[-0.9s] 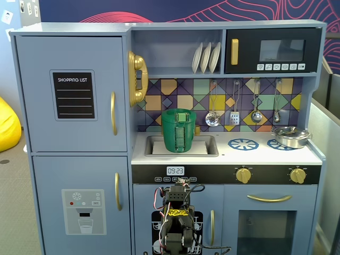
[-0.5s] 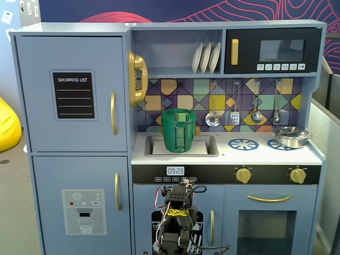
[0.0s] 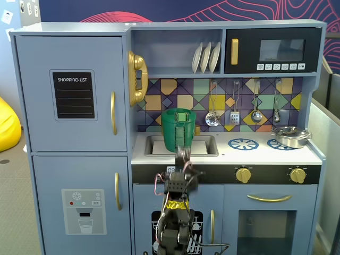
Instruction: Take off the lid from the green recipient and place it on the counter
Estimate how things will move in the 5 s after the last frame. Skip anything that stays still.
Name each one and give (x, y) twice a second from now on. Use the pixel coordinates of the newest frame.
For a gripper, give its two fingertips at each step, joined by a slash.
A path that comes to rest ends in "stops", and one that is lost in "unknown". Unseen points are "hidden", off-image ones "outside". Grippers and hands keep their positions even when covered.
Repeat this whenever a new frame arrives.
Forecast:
green plastic lid: (179, 115) (179, 115) (179, 115) (179, 115) (179, 115) (179, 115) (192, 106) (206, 104) (227, 128) (239, 145) (237, 148)
black robot gripper: (179, 160)/(187, 160) (177, 119)/(190, 119) (177, 117)/(191, 117) (180, 115)/(193, 115) (180, 116)/(191, 116) (177, 116)/(186, 116) (187, 108)/(195, 108) (198, 106)/(206, 106) (219, 129)/(227, 130) (231, 145)/(239, 146) (226, 148)/(236, 150)

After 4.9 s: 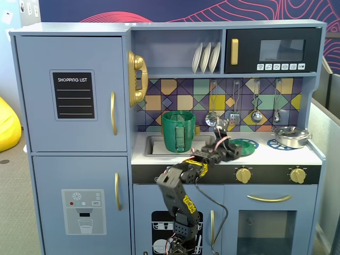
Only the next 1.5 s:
black robot gripper: (229, 145)/(240, 147) (211, 159)/(219, 160) (192, 173)/(199, 173) (173, 186)/(178, 186)

